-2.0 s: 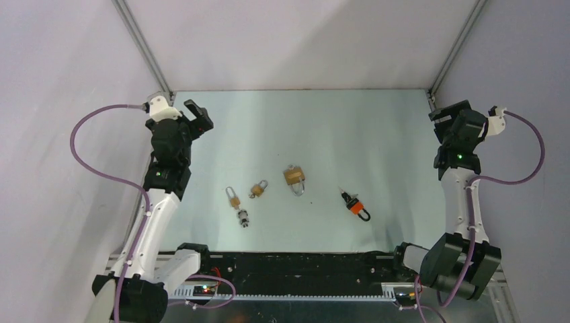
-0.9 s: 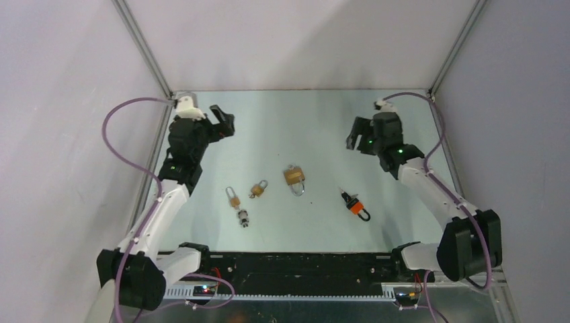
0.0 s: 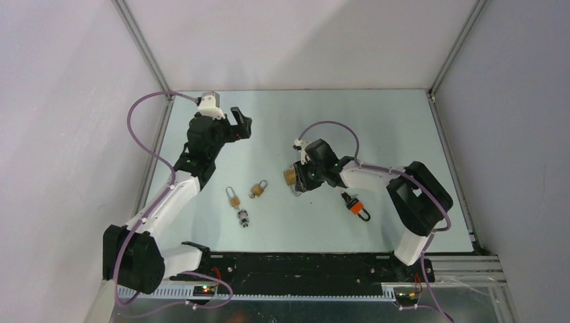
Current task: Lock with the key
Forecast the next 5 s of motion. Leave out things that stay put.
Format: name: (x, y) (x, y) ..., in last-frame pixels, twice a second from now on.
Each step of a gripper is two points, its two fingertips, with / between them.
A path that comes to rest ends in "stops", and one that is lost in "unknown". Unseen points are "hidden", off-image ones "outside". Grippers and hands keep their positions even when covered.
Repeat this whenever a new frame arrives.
large brass padlock: (294, 179) (300, 171) (307, 160) (302, 164) (300, 173) (299, 178) (296, 177) (294, 193) (291, 186) stops
small silver key: (289, 167) (293, 158) (297, 148) (291, 151) hidden hidden hidden (281, 190) (278, 180) (277, 180) hidden
robot's left gripper: (226, 122)/(250, 119) (233, 126)/(255, 126) (260, 141)/(278, 153) (287, 140)/(296, 162) (297, 161)/(297, 180) (296, 175)/(296, 182) (294, 172)/(294, 175) (288, 153)/(288, 153) (280, 159)/(285, 166) (253, 140)/(274, 151) (218, 130)/(243, 128)
robot's right gripper: (296, 189)/(301, 187) (301, 183)/(301, 183) (315, 163)/(315, 163) (313, 166)/(313, 166) (312, 178)/(312, 178) (311, 178)/(311, 178) (308, 163)/(313, 158) (313, 136)/(324, 129) (307, 168)/(319, 162) (290, 189)/(303, 180) (280, 193)/(293, 178)

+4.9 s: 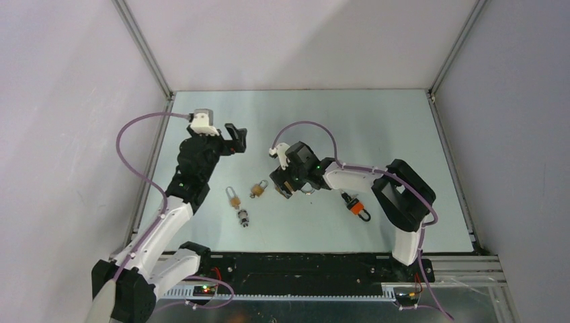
large brass padlock: (290, 187) (290, 187) (291, 188) (293, 186) (283, 181) (280, 175) (281, 173) (282, 161) (274, 147) stops
robot's left gripper: (221, 130)/(245, 129) (217, 131)/(240, 128) (215, 134)/(240, 132) (223, 138)/(246, 138) (255, 157)/(270, 160) (275, 170)/(282, 171) (278, 176)/(281, 176) (278, 169)/(279, 169) (268, 151)/(269, 151) stops
robot's right gripper: (281, 191)/(294, 177) (283, 192)/(292, 181) (282, 195)/(296, 180) (288, 194)/(298, 184) (277, 182)/(287, 167) (277, 177)/(286, 161) (275, 180)/(283, 164) (276, 175)/(290, 155) (297, 165)/(309, 147) (284, 158)/(292, 141) (285, 149)/(285, 149)

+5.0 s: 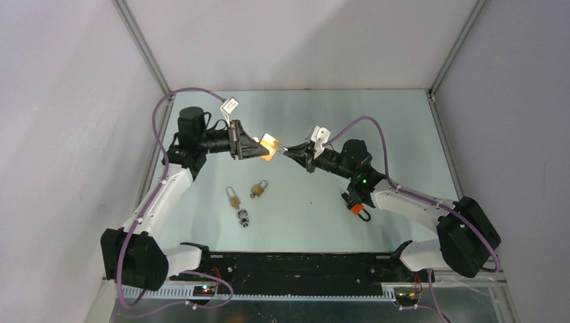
large brass padlock: (273, 147) (270, 138) (270, 134) (272, 137) (273, 143) (274, 149) (275, 147) (275, 140) (278, 126) (281, 128) (280, 135)
small silver key: (256, 139) (252, 132) (251, 129) (250, 133) (251, 139) (253, 143) hidden hidden hidden hidden hidden
robot's left gripper: (268, 150)/(268, 151) (266, 142)/(267, 143) (264, 133)/(265, 136) (265, 134)/(267, 137) (265, 128)/(270, 150) (274, 136)/(275, 152) (277, 151)/(277, 153) (278, 144)/(278, 146) (279, 126)/(279, 128) (282, 128)/(283, 130) (283, 138)/(283, 140)
robot's right gripper: (286, 149)/(286, 149) (286, 145)/(288, 140) (285, 139)/(289, 130) (285, 135)/(285, 135) (291, 143)/(291, 143) (289, 147)/(289, 147) (291, 146)/(291, 146) (289, 143)/(295, 128) (303, 131)/(314, 119) (307, 138)/(313, 128) (296, 138)/(296, 137)

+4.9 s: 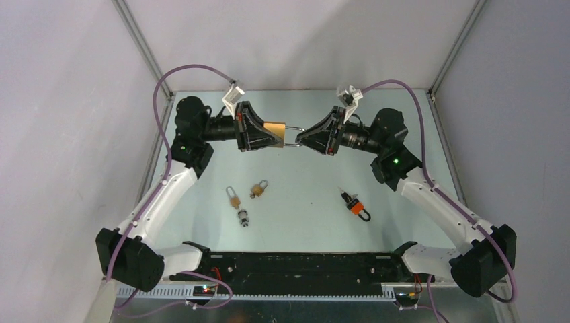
large brass padlock: (281, 135) (277, 134) (278, 130) (281, 127) (287, 124) (293, 121) (297, 110) (299, 116) (295, 134) (292, 132) (291, 124)
robot's left gripper: (283, 137)/(283, 139) (280, 137)/(280, 140) (282, 133)/(282, 135) (286, 128)/(287, 130) (289, 127)/(291, 129) (298, 125)/(300, 126) (302, 115)/(304, 117) (303, 114)/(305, 116) (297, 132)/(298, 133) (295, 131)/(296, 131) (295, 122)/(296, 122)
robot's right gripper: (296, 138)/(297, 136) (291, 137)/(291, 137) (288, 130)/(288, 130) (289, 124)/(290, 124) (291, 122)/(292, 121) (298, 117)/(300, 116) (299, 109)/(301, 108) (304, 117)/(306, 117) (312, 129)/(322, 121) (302, 131)/(312, 126) (300, 129)/(302, 128)

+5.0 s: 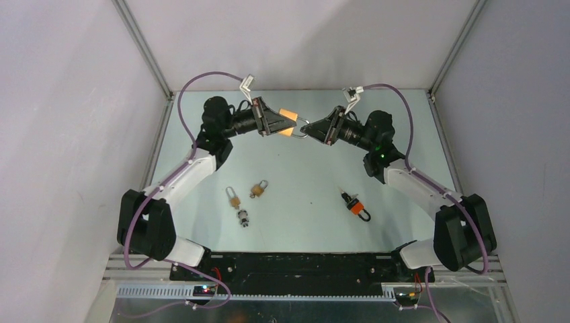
large brass padlock: (291, 124) (294, 134) (298, 156) (298, 172) (298, 174) (296, 164) (295, 119) (295, 102) (299, 105) (301, 107) (300, 112)
small silver key: hidden (277, 136) (283, 158) (282, 177) hidden (282, 175) (285, 137) (290, 124) (292, 126) (294, 127) (294, 132)
robot's left gripper: (295, 122)/(296, 122) (283, 112)/(289, 122) (284, 125)/(287, 143) (298, 156)/(297, 170) (299, 174)/(299, 179) (297, 169)/(297, 171) (296, 117)/(297, 118) (299, 101)/(300, 102) (306, 106)/(306, 108) (305, 105)/(306, 107) (303, 110)/(304, 111)
robot's right gripper: (301, 128)/(302, 128) (306, 133)/(306, 133) (311, 154)/(311, 154) (306, 167)/(306, 167) (305, 169)/(305, 169) (303, 159)/(312, 143) (306, 138)/(317, 127) (293, 132)/(300, 119) (289, 126)/(290, 122) (288, 130)/(289, 126) (289, 137)/(291, 133)

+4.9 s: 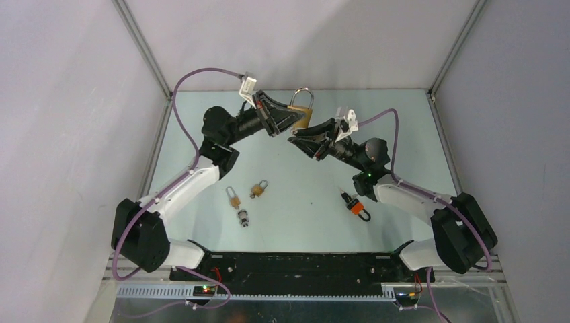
large brass padlock: (300, 112) (298, 113) (295, 118) (298, 123) (297, 118) (297, 112) (296, 110) (285, 101) (292, 134) (299, 145) (297, 153)
small silver key: (294, 132) (292, 133) (290, 136) (292, 141) (290, 137) (290, 132) (290, 131) (299, 140) (320, 135) hidden hidden
robot's left gripper: (303, 109)/(304, 111) (301, 111)/(302, 113) (300, 117)/(299, 120) (303, 123)/(302, 126) (302, 117)/(302, 119) (303, 111)/(303, 113) (301, 109)/(301, 111) (291, 100)/(291, 103) (295, 130)/(296, 130) (303, 144)/(304, 143) (299, 153)/(301, 152)
robot's right gripper: (289, 137)/(291, 132) (290, 140)/(295, 130) (297, 134)/(301, 116) (290, 140)/(291, 126) (288, 134)/(288, 133) (287, 129)/(287, 124) (287, 127)/(287, 127) (292, 148)/(292, 148) (315, 138)/(315, 138) (313, 154)/(313, 154) (307, 153)/(311, 154)

